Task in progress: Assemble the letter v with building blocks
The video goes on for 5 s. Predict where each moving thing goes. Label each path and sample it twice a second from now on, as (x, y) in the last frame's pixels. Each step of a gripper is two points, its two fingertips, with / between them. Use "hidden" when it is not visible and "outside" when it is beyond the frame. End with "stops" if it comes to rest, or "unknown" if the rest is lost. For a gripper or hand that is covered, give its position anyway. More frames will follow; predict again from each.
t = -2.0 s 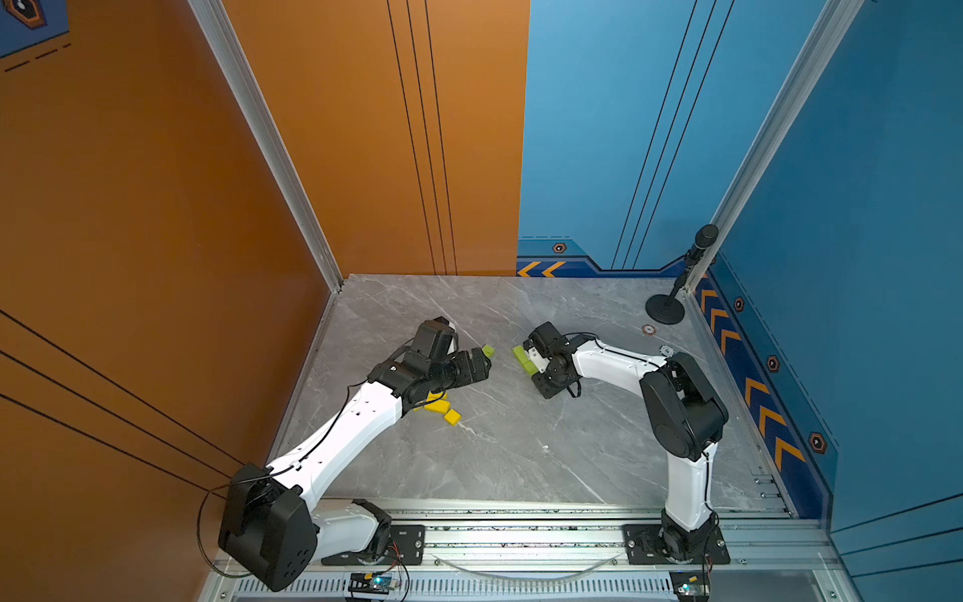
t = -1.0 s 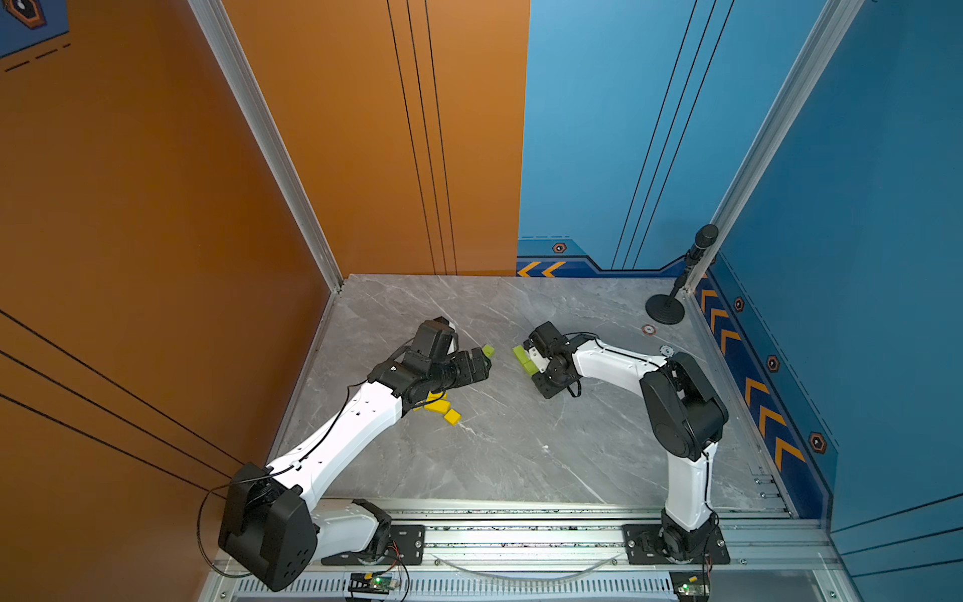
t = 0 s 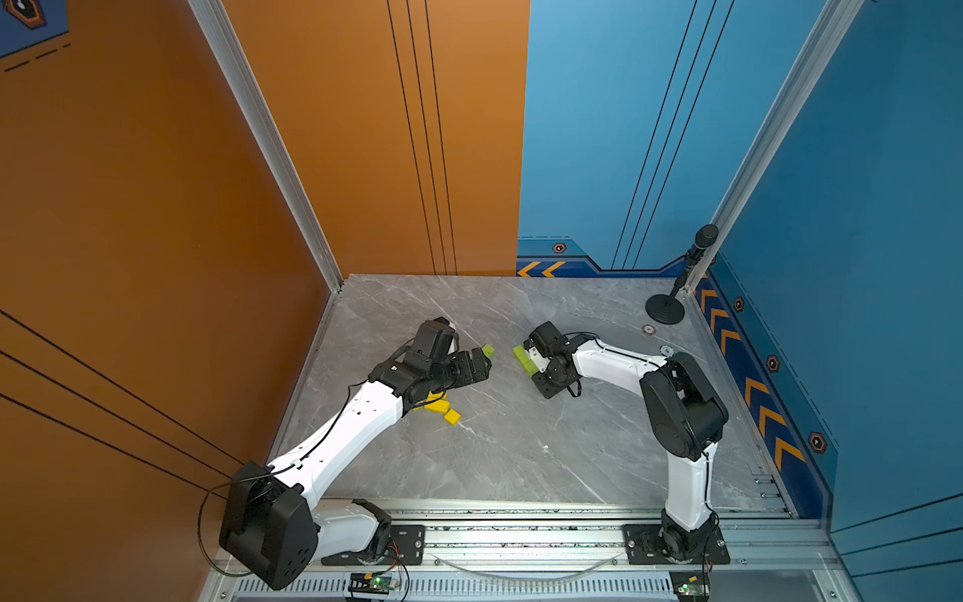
robot's left gripper: (456, 374)/(489, 364) (456, 376)/(490, 366) (435, 345)/(473, 338) (466, 336)/(499, 343) (479, 351)/(507, 362) (473, 351)/(497, 361) (479, 352)/(492, 359) (483, 353)/(491, 358) (540, 304)/(550, 308) (575, 347)/(584, 352) (569, 356)/(577, 363)
robot's right gripper: (541, 391)/(552, 384) (541, 391)/(556, 381) (555, 356)/(589, 346) (596, 343)/(634, 345) (598, 360)/(636, 364) (598, 362)/(636, 365) (599, 361)/(636, 365) (598, 361)/(636, 365) (609, 354)/(646, 363) (631, 353)/(669, 367) (630, 359)/(667, 374)

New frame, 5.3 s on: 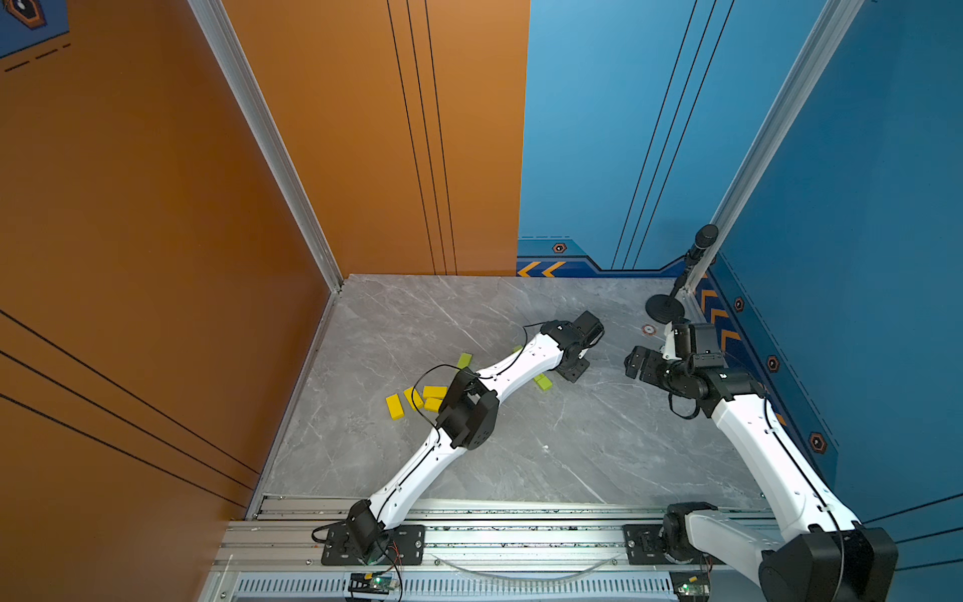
robot's left gripper: (564, 364)/(572, 371) (559, 367)/(567, 374) (556, 367)/(564, 374) (552, 368)/(560, 375) (551, 368)/(560, 376) (551, 368)/(560, 377) (550, 370)/(560, 378) (550, 371)/(559, 380) (549, 371)/(559, 381) (547, 367)/(562, 382) (545, 329)/(572, 349)

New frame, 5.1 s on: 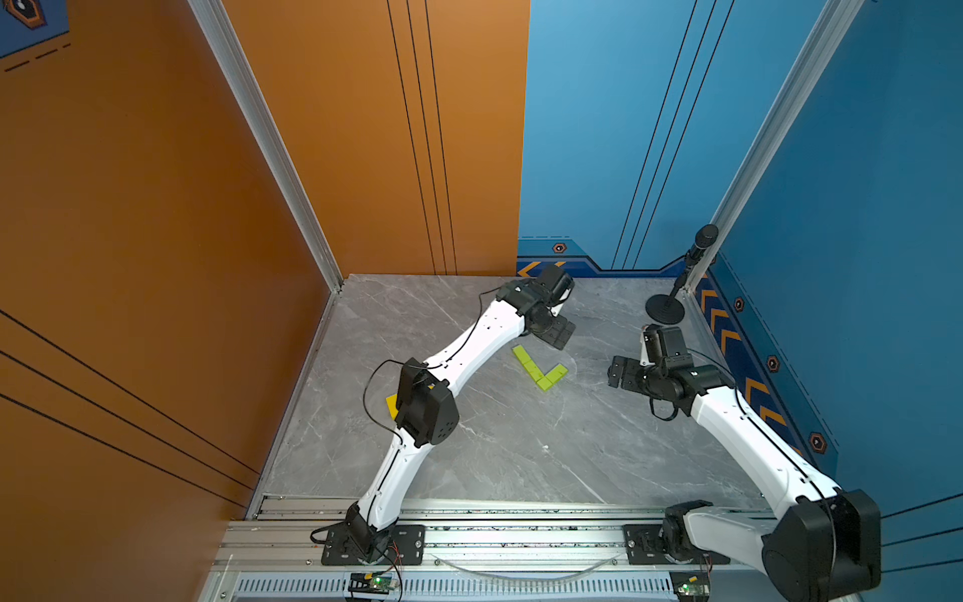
robot's left gripper: (532, 319)/(563, 337) (490, 333)/(528, 338) (416, 349)/(448, 333) (400, 378)/(422, 352) (401, 378)/(421, 352) (403, 376)/(424, 352) (409, 377)/(432, 354) (434, 372)/(459, 354) (467, 370)/(494, 355) (490, 381)/(514, 362) (492, 377)/(515, 358)
robot's right gripper: (609, 372)/(646, 382) (571, 403)/(607, 401) (507, 360)/(544, 355) (462, 371)/(494, 369) (450, 364)/(479, 366) (461, 364)/(477, 365) (470, 363)/(480, 363) (515, 316)/(525, 319) (576, 335)/(584, 340) (576, 348)/(584, 354) (573, 352)/(582, 358)

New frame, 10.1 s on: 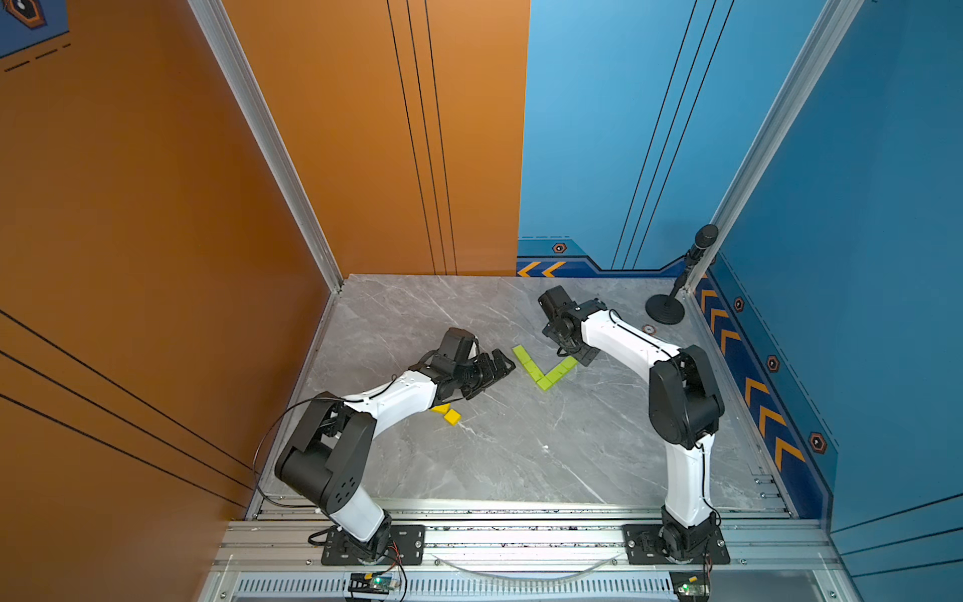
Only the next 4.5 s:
yellow block: hidden (394, 406) (394, 406) (394, 406) (394, 406) (394, 406) (394, 406) (394, 405) (408, 362) (443, 355)
robot's left gripper: (489, 383)/(515, 366) (454, 357)/(487, 345) (373, 372)/(403, 346) (360, 419)/(386, 387) (376, 423)/(401, 394) (385, 411)/(403, 401) (383, 412)/(401, 405) (391, 407)/(401, 403) (404, 352)/(415, 348) (449, 351)/(458, 348)
robot's right gripper: (558, 332)/(586, 354) (569, 313)/(604, 329) (526, 322)/(565, 318) (475, 392)/(504, 373) (448, 402)/(476, 382) (464, 381)/(494, 366) (475, 374)/(505, 361) (478, 375)/(509, 363) (489, 359)/(521, 350) (508, 362)/(541, 355)

